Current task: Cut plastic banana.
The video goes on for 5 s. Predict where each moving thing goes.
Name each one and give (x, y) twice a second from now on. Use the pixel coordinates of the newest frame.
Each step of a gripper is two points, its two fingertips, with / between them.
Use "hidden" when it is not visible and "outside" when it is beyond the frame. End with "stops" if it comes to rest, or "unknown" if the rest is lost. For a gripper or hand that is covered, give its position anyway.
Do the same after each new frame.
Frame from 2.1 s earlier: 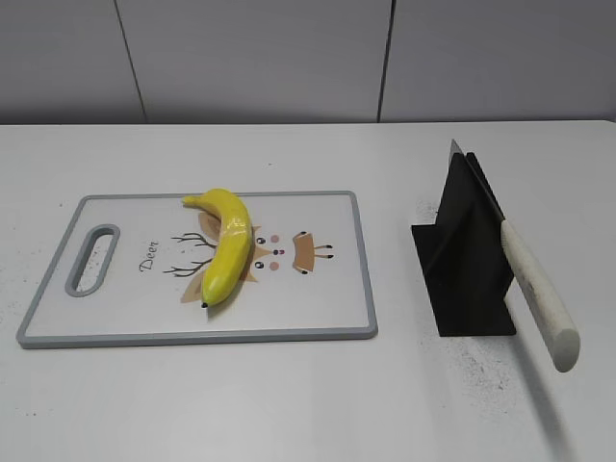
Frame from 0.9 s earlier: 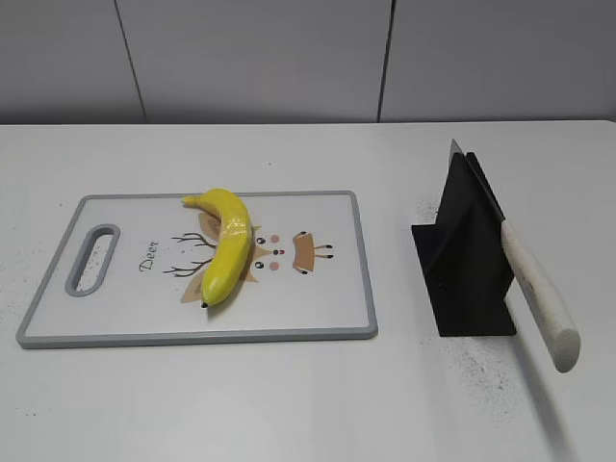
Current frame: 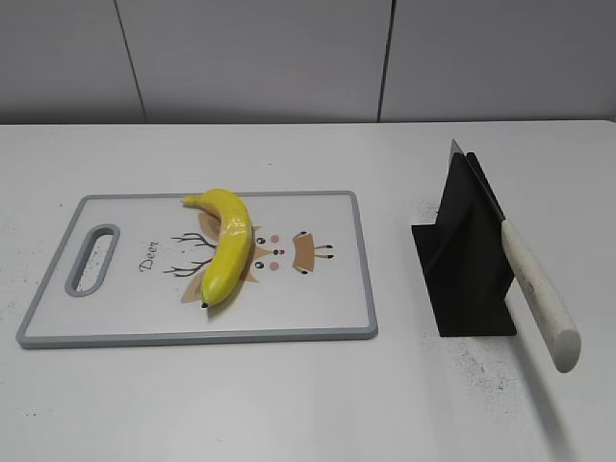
white-handled kitchen knife: (516, 250) (516, 250) (516, 250) (516, 250) (516, 250) (517, 250) (523, 233) (533, 183) (527, 108) (451, 108) (370, 131)
robot's right gripper: outside outside (530, 309)/(586, 307) (492, 321)/(552, 320) (480, 332)/(535, 334) (501, 334)/(521, 336) (512, 304)/(533, 306) (536, 247)/(558, 250) (566, 145)/(587, 145) (500, 162)/(508, 151) (428, 153)/(429, 139)

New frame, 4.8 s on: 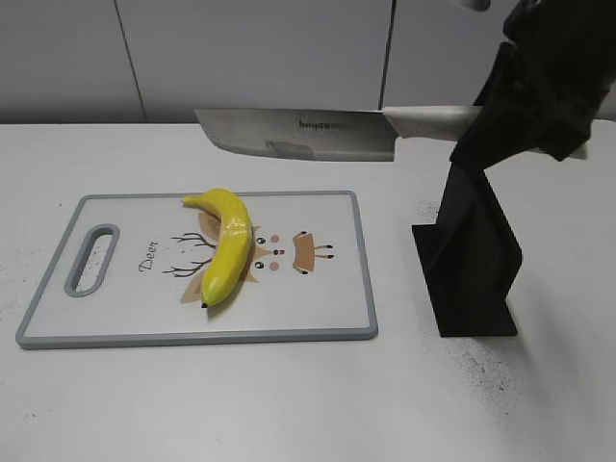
white-handled kitchen knife: (385, 131) (348, 130) (311, 130) (285, 131) (275, 129) (276, 137) (278, 171) (279, 171) (281, 146) (302, 162) (326, 160)
robot's left gripper: outside outside (117, 72)/(114, 127) (159, 134)/(152, 177) (163, 157)/(162, 161) (176, 180)/(176, 180) (188, 233)/(188, 235) (161, 168)/(161, 169) (153, 155)/(153, 156) (148, 132)/(150, 169) (138, 131)/(146, 174)
robot's right gripper: (449, 156)/(452, 142) (395, 132)/(395, 119) (361, 128)/(360, 116) (344, 140)/(343, 128) (336, 138)/(335, 126) (348, 165)/(348, 154) (348, 252)/(349, 242) (347, 188)/(349, 176) (347, 176)/(349, 164) (368, 181)/(369, 170) (370, 176)/(372, 165)

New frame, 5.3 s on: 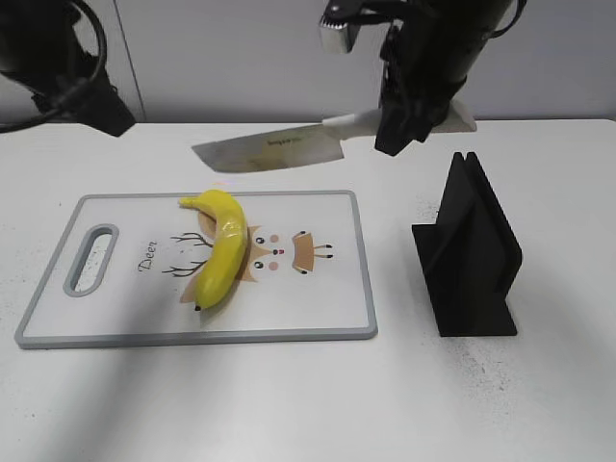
white-handled kitchen knife: (330, 138) (369, 95) (419, 67) (507, 102) (562, 139) (542, 176) (532, 185) (530, 188) (521, 200) (517, 210) (510, 228)
robot's left gripper: (83, 92)/(109, 133) outside outside outside outside stops
robot's right gripper: (375, 145)/(379, 134) (391, 118)/(403, 111) (431, 90)/(448, 88) (549, 139)/(570, 138) (579, 200)/(601, 202) (549, 224)/(570, 225) (539, 221)/(560, 223) (533, 223)/(554, 226) (519, 237)/(539, 240) (510, 252)/(530, 255) (486, 253)/(543, 261)

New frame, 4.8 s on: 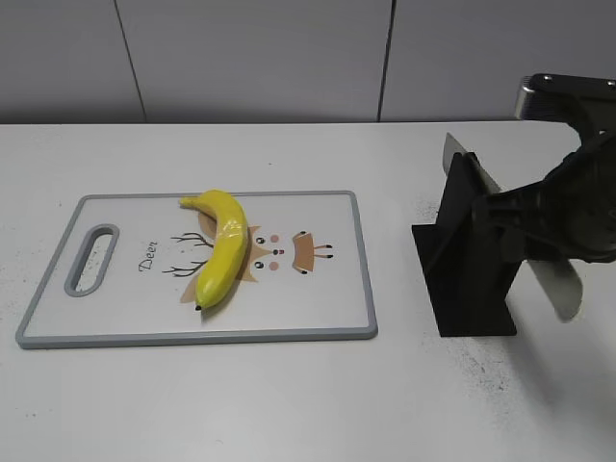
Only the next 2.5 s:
white-handled kitchen knife: (511, 223) (508, 235) stops
robot's right gripper: (504, 258)/(528, 261) (478, 225)/(546, 232) (558, 55)/outside outside outside outside

